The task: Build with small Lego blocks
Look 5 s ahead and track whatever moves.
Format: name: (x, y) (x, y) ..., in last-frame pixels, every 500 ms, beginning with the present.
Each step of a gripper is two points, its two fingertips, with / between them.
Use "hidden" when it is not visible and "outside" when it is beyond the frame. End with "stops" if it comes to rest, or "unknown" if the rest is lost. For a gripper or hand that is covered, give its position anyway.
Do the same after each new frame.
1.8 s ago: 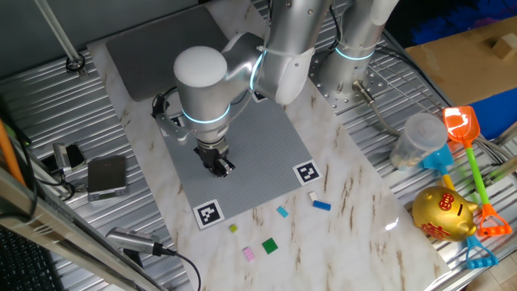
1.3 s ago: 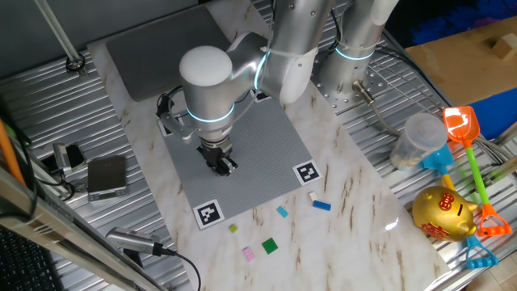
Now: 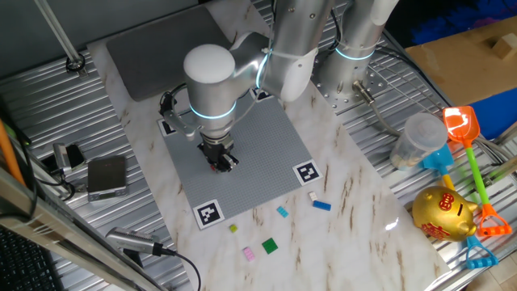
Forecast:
gripper: (219, 170)/(219, 170) (219, 169)/(219, 169) (220, 167)/(220, 167) (217, 163)/(217, 163) stops

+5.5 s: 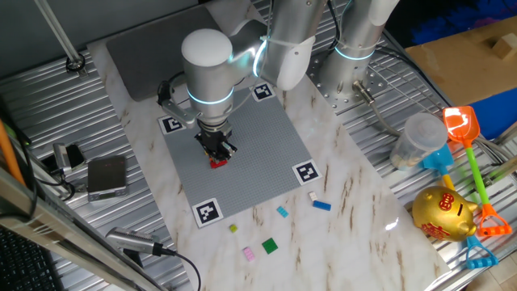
gripper: (217, 161)/(217, 161) (218, 160)/(218, 160) (217, 159)/(217, 159) (216, 157)/(216, 157) (214, 157)/(214, 157) (214, 157)/(210, 154) (213, 159)/(209, 155) (211, 159)/(206, 155) (211, 159)/(206, 155) (215, 156)/(210, 152) (213, 155)/(213, 155)

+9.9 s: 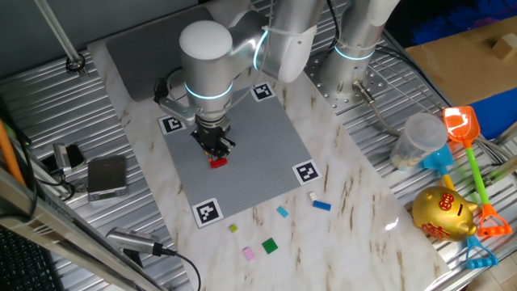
gripper: (214, 157)/(214, 157) (212, 159)/(212, 159) (213, 159)/(213, 159) (214, 159)/(214, 159) (216, 157)/(216, 157) (215, 160)/(215, 160) (214, 162)/(214, 162) (216, 160)/(216, 160) (209, 164)/(209, 164) (211, 181)/(211, 181) (214, 184)/(214, 184)

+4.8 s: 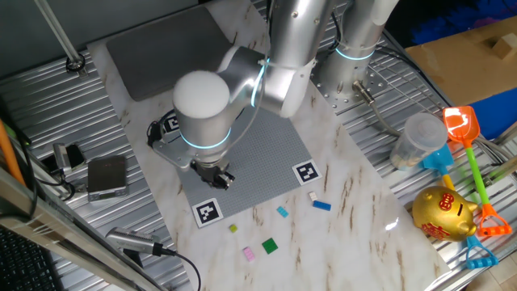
gripper: (214, 185)/(214, 185) (214, 185)/(214, 185) (214, 184)/(214, 184) (231, 203)/(226, 202) (247, 224)/(234, 217) (234, 211)/(227, 206) (229, 193)/(220, 189) (228, 189)/(222, 187) (229, 190)/(220, 187) (228, 190)/(221, 187) (236, 201)/(227, 196)

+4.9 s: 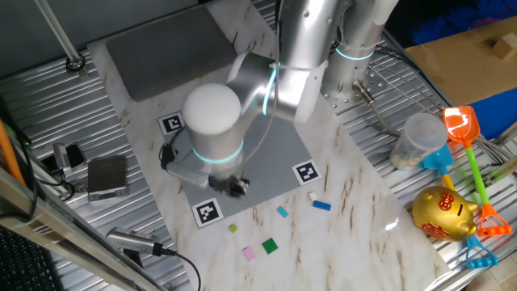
gripper: (231, 194)/(224, 191) (248, 225)/(236, 217) (252, 235)/(241, 227) (250, 233)/(243, 230) (263, 236)/(251, 230) (271, 246)/(251, 227) (271, 249)/(254, 224) (274, 251)/(254, 222) (274, 248)/(254, 226) stops

